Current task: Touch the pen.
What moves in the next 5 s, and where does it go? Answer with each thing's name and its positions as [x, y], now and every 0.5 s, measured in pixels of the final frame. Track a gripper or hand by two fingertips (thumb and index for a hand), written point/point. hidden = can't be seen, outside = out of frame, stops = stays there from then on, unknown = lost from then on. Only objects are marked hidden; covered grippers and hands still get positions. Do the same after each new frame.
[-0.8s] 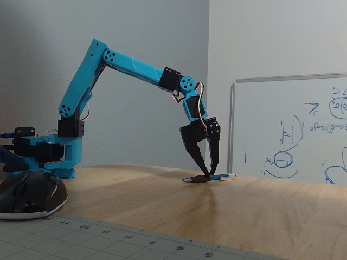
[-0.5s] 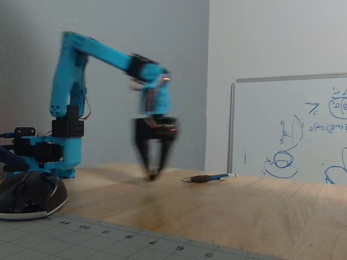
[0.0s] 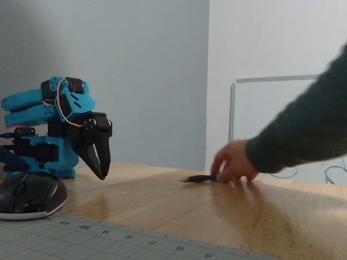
blue and black pen: [209, 178] [164, 173] stops
human hand: [217, 178]/[212, 175] [259, 167]/[255, 160] outside outside outside outside outside outside outside outside outside
gripper: [104, 180]/[104, 179] [106, 179]/[106, 179] [106, 179]/[106, 179] [106, 179]/[106, 179] [106, 179]/[106, 179] [122, 166]/[122, 166] [152, 145]/[152, 145] [176, 153]/[176, 153] [170, 165]/[170, 165] [166, 168]/[166, 168] [165, 169]/[165, 169]

